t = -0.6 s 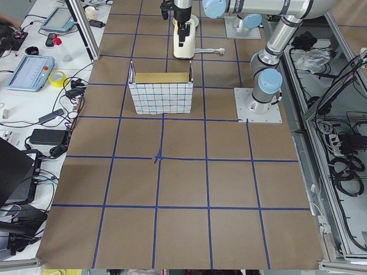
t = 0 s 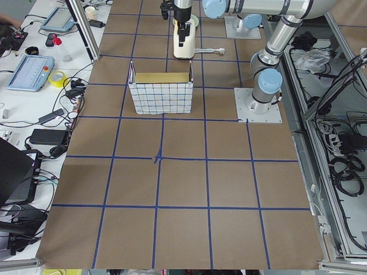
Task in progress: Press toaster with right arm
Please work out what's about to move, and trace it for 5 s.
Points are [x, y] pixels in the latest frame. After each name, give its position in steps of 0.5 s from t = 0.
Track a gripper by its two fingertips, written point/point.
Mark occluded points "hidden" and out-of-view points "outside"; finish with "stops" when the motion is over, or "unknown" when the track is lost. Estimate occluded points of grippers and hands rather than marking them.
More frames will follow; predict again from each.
right gripper: [183, 15]/[183, 15] [183, 18]/[183, 18] [183, 21]/[183, 21] [183, 23]/[183, 23] [183, 25]/[183, 25] [183, 27]/[183, 27] [183, 29]/[183, 29] [183, 31]/[183, 31] stops

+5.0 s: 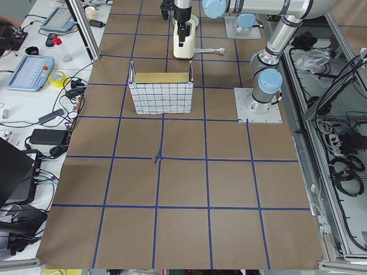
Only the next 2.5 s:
right gripper: [183, 34]/[183, 34] [183, 31]/[183, 31] [183, 27]/[183, 27] [183, 24]/[183, 24] [183, 17]/[183, 17] [183, 13]/[183, 13]

